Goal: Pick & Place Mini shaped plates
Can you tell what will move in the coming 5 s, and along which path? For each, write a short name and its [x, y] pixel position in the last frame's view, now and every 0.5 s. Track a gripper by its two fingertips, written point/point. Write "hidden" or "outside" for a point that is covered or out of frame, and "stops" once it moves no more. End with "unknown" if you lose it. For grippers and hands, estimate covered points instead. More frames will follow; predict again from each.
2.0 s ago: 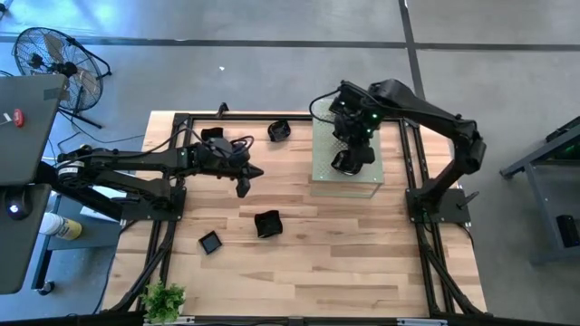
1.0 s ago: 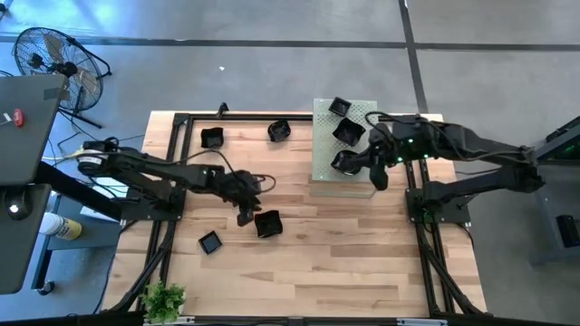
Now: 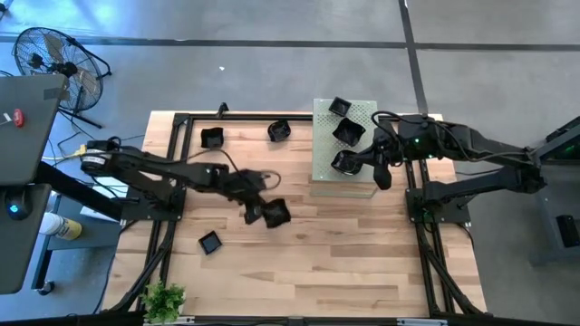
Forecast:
black wavy square plate: [275, 213] [289, 154] [289, 146] [289, 146] [289, 146] [289, 146] [311, 132] [335, 127] [347, 130] stops
robot's left gripper: [266, 204]/[266, 204] [275, 151]/[275, 151] [276, 141]/[276, 141] [276, 142]/[276, 142] [276, 142]/[276, 142] [276, 142]/[276, 142] [268, 135]/[272, 140] [267, 143]/[267, 144] [270, 154]/[270, 154] [265, 145]/[265, 145] [253, 136]/[253, 136]
robot's right gripper: [353, 159]/[353, 159] [339, 148]/[340, 147] [303, 141]/[306, 136] [298, 139]/[300, 137] [299, 140]/[301, 135] [302, 141]/[303, 138] [309, 132]/[309, 132] [351, 118]/[351, 118] [358, 123]/[358, 123] [357, 120]/[360, 117] [349, 129]/[349, 129]

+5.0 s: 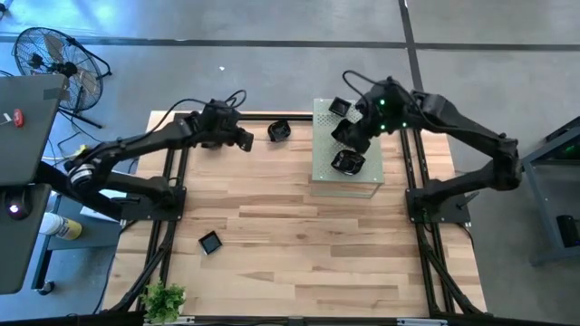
black oval plate: [279, 130] [279, 130] [279, 130] [279, 130] [286, 129] [300, 156] [303, 153] [319, 142] [337, 147] [346, 161] [345, 163]
robot's left gripper: [253, 136]/[253, 136] [246, 134]/[248, 135] [264, 131]/[269, 131] [270, 132]/[271, 132] [278, 124]/[278, 124] [292, 145]/[292, 145] [296, 142]/[296, 142] [295, 140]/[297, 142] [281, 132]/[283, 135] [282, 141]/[282, 142] [275, 149]/[275, 149]
robot's right gripper: [349, 129]/[349, 129] [341, 135]/[342, 134] [340, 133]/[340, 133] [340, 131]/[340, 131] [339, 128]/[339, 127] [316, 139]/[319, 135] [310, 149]/[313, 144] [315, 143]/[315, 143] [348, 138]/[348, 138] [354, 156]/[354, 156] [355, 151]/[359, 147]

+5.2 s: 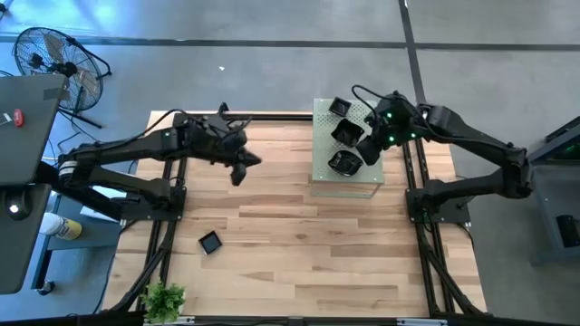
small black square plate: [210, 243] [210, 243] [210, 243] [214, 242] [221, 241] [260, 162] [280, 142] [290, 131] [297, 122] [304, 112] [315, 110]
robot's left gripper: [263, 159]/[263, 160] [223, 205]/[223, 205] [208, 229]/[209, 232] [210, 232]/[211, 235] [221, 233]/[221, 233] [255, 158]/[255, 158] [277, 132]/[277, 132] [279, 129]/[279, 129] [281, 129]/[281, 129] [269, 122]/[273, 126] [262, 121]/[266, 125]
robot's right gripper: [355, 148]/[358, 145] [347, 155]/[348, 154] [346, 153]/[346, 153] [346, 152]/[346, 152] [346, 152]/[346, 152] [327, 138]/[328, 138] [301, 143]/[304, 139] [297, 137]/[299, 134] [296, 135]/[297, 134] [305, 119]/[305, 119] [342, 97]/[342, 97]

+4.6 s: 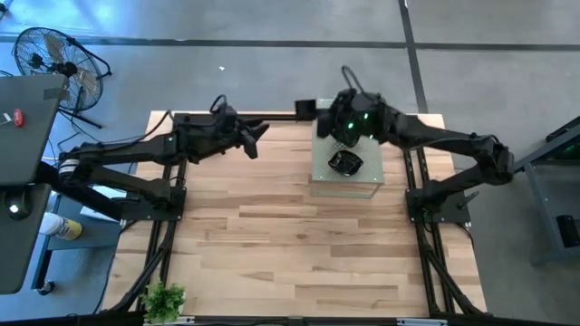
small black square plate: [305, 110] [317, 109] [328, 108] [340, 107] [340, 107] [340, 107] [340, 107] [340, 107] [340, 107] hidden hidden
black wavy square plate: hidden hidden hidden hidden [212, 138] [212, 138] [214, 137] [233, 136] [273, 133] [277, 133] [281, 133]
robot's left gripper: [265, 120]/[270, 124] [262, 122]/[266, 125] [262, 122]/[265, 124] [263, 126]/[264, 126] [237, 134]/[237, 134] [226, 139]/[231, 140] [223, 142]/[228, 143] [232, 143]/[232, 143] [270, 146]/[270, 146] [277, 145]/[277, 145] [275, 145]/[275, 145]
robot's right gripper: [312, 112]/[312, 112] [345, 99]/[345, 99] [345, 106]/[346, 107] [347, 104]/[350, 106] [357, 103]/[357, 103] [355, 104]/[355, 104] [355, 104]/[355, 104] [353, 106]/[353, 106] [334, 118]/[335, 118] [298, 126]/[302, 125] [291, 129]/[296, 128]

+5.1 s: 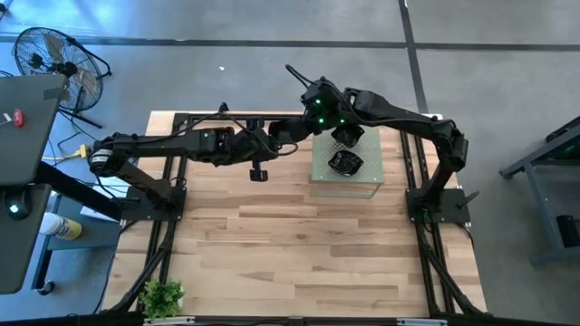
black wavy square plate: [282, 133] [283, 129] [285, 123] [329, 122] [347, 127] [348, 132] stops
robot's left gripper: [275, 145]/[275, 145] [275, 142]/[275, 142] [274, 130]/[276, 141] [269, 131]/[270, 132] [273, 133]/[273, 133] [274, 134]/[275, 134] [285, 140]/[285, 140] [268, 132]/[268, 132] [254, 128]/[254, 128] [257, 135]/[257, 135] [258, 135]/[258, 135]
robot's right gripper: [292, 129]/[296, 128] [294, 130]/[294, 130] [298, 120]/[298, 120] [344, 106]/[344, 106] [356, 118]/[356, 118] [354, 116]/[355, 116] [354, 117]/[355, 115] [340, 115]/[341, 114] [367, 124]/[368, 124] [379, 130]/[379, 130] [382, 137]/[383, 137]

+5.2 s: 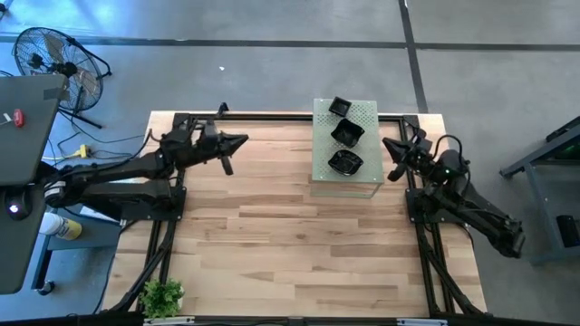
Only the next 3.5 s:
robot's left gripper: [250, 136]/[250, 136] [232, 152]/[232, 152] [230, 164]/[230, 164] stops

